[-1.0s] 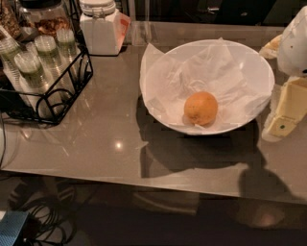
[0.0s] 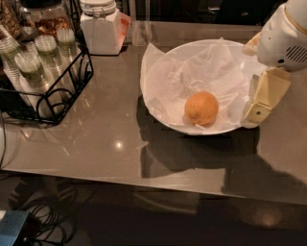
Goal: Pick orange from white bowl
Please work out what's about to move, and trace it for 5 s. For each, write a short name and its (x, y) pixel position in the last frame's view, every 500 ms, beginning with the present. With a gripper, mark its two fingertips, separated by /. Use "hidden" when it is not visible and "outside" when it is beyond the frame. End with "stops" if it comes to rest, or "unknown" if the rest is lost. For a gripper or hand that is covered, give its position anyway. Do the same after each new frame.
orange: (201, 109) (201, 109) (201, 109) (201, 109) (201, 109) (201, 109) (201, 109) (201, 109) (201, 109) (203, 109) (205, 102)
robot gripper: (248, 125)/(245, 51) (231, 119)/(232, 57) (228, 116)/(230, 63) (221, 115)/(222, 64) (214, 113)/(213, 65) (208, 114)/(209, 69) (203, 119)/(204, 81) (198, 124)/(200, 91) (197, 124)/(201, 95) (198, 126)/(202, 97) (200, 120)/(203, 90)

